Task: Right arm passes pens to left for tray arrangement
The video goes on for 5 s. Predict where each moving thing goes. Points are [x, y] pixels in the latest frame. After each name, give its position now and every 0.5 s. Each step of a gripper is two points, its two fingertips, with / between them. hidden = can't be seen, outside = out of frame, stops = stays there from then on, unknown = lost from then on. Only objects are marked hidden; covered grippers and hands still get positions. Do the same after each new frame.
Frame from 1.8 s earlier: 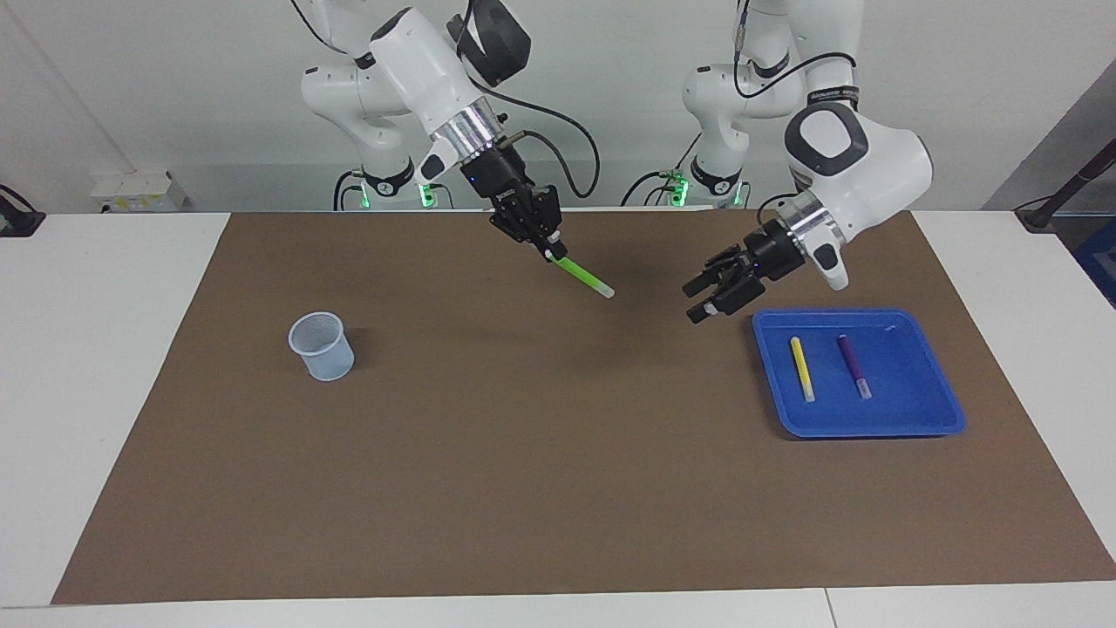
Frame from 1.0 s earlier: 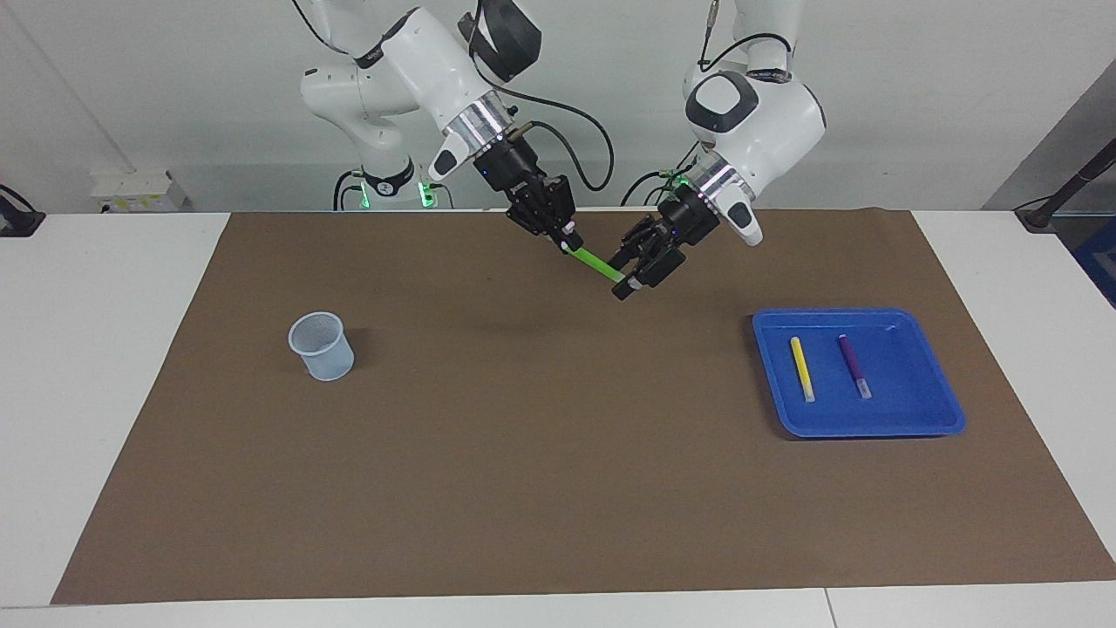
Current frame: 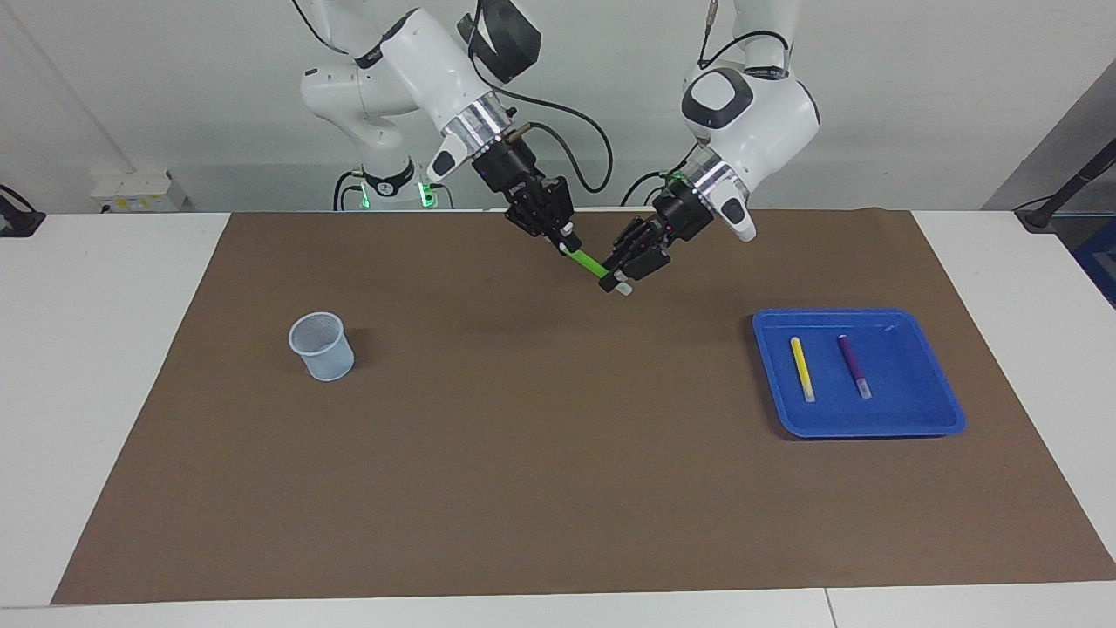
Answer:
green pen: [596, 269] [596, 270] [598, 269] [617, 268] [683, 266] [751, 262] [812, 279] [849, 298] [878, 321] [884, 345] [893, 352]
robot's left gripper: [604, 289]/[600, 277] [602, 285]/[600, 280] [602, 284]/[600, 279] [621, 284]/[619, 280] [686, 279]/[689, 277] [753, 274]/[759, 274] [810, 290]/[818, 291] [845, 309]/[853, 310] [876, 333]/[884, 334] [883, 357]/[891, 358] [893, 363]/[901, 363]
robot's right gripper: [570, 252]/[577, 250] [571, 252]/[578, 249] [572, 250]/[581, 247] [532, 249]/[571, 240] [445, 250]/[493, 245] [386, 248]/[437, 243] [365, 248]/[418, 241] [326, 271]/[381, 260] [331, 257]/[389, 244] [295, 245]/[359, 233] [288, 257]/[352, 244]

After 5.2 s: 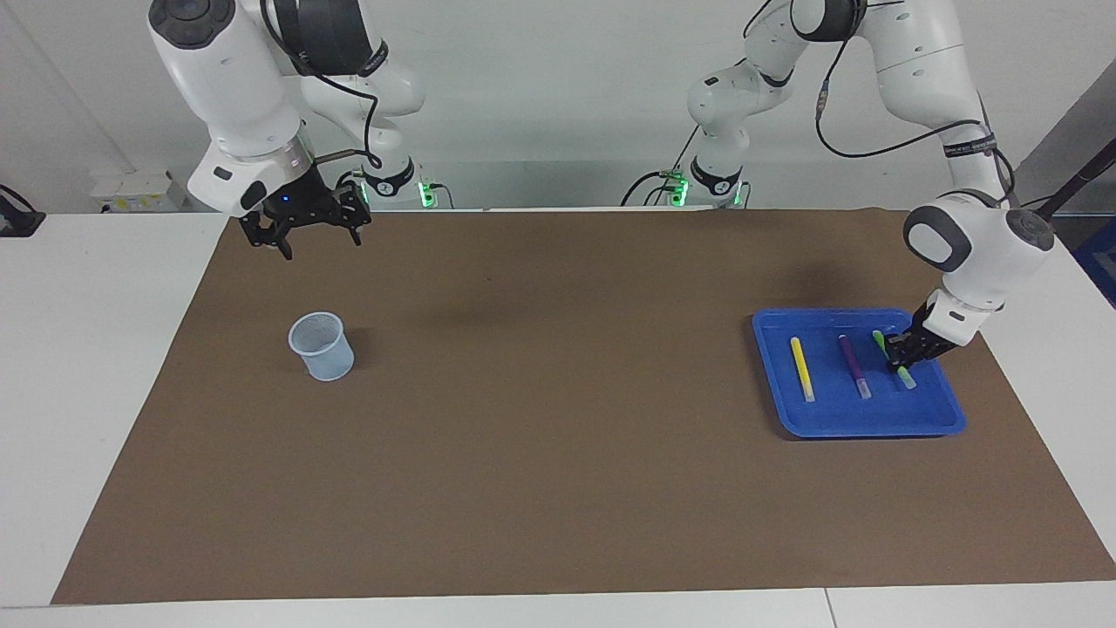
robot's left gripper: [894, 370]/[901, 370] [893, 378]/[903, 377] [879, 378]/[921, 374] [888, 378]/[932, 374] [900, 379]/[945, 374] [905, 371]/[952, 364] [882, 344]/[933, 338] [867, 284]/[923, 279] [846, 228]/[907, 224] [844, 209]/[905, 204] [842, 209]/[899, 206]
robot's right gripper: [292, 254]/[355, 241] [292, 256]/[355, 244] [304, 255]/[366, 241] [297, 252]/[359, 240] [290, 255]/[353, 244] [276, 246]/[339, 236] [250, 244]/[314, 235] [236, 244]/[300, 236] stops

